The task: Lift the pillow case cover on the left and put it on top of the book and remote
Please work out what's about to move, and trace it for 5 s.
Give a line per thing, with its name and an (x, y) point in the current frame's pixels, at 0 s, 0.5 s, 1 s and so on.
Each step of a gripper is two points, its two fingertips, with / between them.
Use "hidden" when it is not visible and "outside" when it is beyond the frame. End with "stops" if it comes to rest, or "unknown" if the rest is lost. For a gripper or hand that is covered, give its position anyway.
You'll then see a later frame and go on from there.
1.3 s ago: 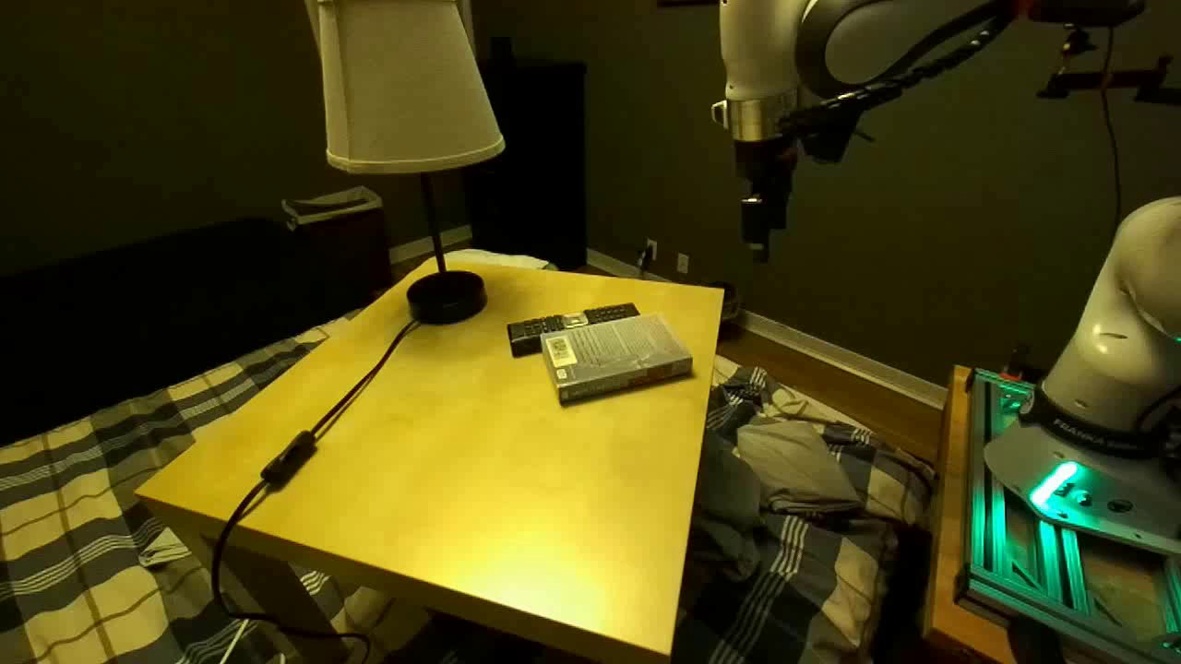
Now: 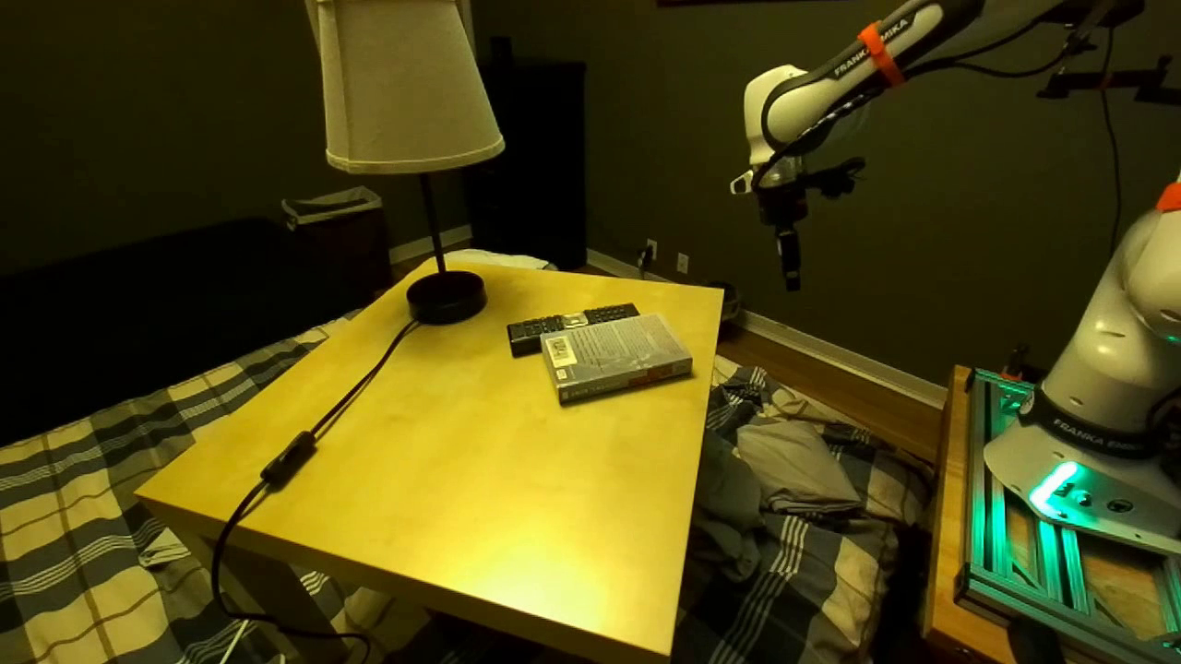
folded grey pillowcase: (797, 465) (797, 465) (797, 465) (797, 465) (797, 465) (796, 465) (795, 465) (784, 441) (773, 417) (782, 368) (788, 350)
gripper: (791, 277)/(795, 290) (810, 313)/(815, 321) (810, 324)/(818, 331) (815, 378)/(832, 381) (790, 404)/(810, 412) (771, 415)/(788, 428) (781, 434)/(790, 442) (794, 433)/(795, 433) (782, 379)/(783, 379) (793, 322)/(794, 322) (805, 318)/(806, 319)

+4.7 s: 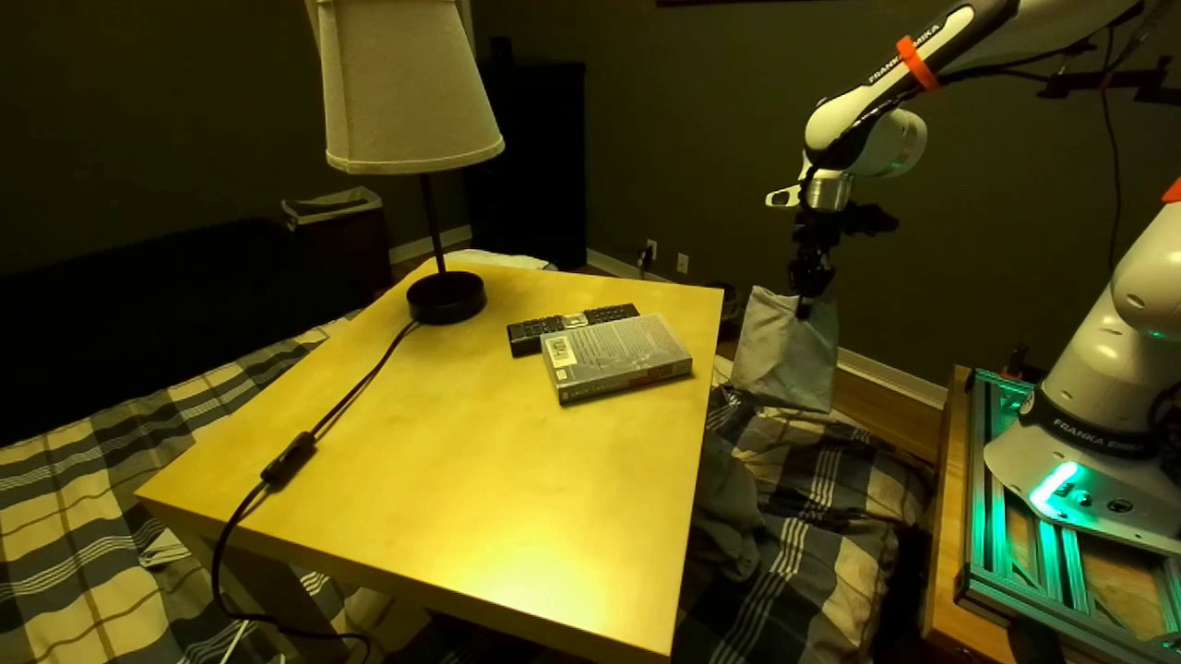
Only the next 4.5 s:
folded grey pillowcase: (784, 352) (783, 335) (774, 280) (772, 228) (760, 262) (707, 318) (606, 283) (589, 305) (600, 313) (603, 315)
gripper: (802, 317)/(803, 317) (801, 310)/(803, 310) (795, 238)/(797, 239) (805, 167)/(808, 168) (799, 205)/(803, 206) (738, 243)/(742, 244) (625, 204)/(627, 204) (615, 277)/(616, 277) (657, 307)/(664, 310) (704, 234)/(736, 252)

